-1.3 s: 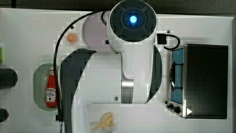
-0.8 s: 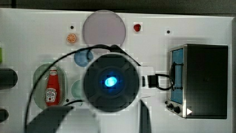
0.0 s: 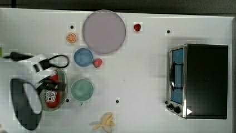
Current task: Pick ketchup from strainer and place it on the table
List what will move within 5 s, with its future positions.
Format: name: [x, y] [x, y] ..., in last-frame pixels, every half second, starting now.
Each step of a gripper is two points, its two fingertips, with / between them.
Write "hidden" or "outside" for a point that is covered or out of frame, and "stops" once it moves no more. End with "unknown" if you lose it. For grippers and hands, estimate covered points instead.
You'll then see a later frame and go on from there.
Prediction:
red ketchup bottle: [52, 88] [52, 88] [52, 88] [52, 88] [52, 88] [50, 88] [39, 86] [31, 73] hidden hidden hidden
robot gripper: [45, 85]/[65, 87] [44, 88]/[63, 90] [44, 91]/[62, 92] [44, 92]/[61, 93] [46, 90]/[60, 90] [44, 90]/[56, 91] [32, 91]/[45, 93] [24, 82]/[37, 85] [46, 56]/[60, 58] [103, 35]/[118, 35] [134, 38]/[147, 38]

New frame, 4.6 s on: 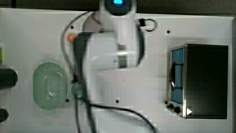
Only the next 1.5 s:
robot gripper: [112, 34]/[126, 34] [136, 39]/[148, 39] [125, 52]/[137, 52] [122, 60]/[134, 60]

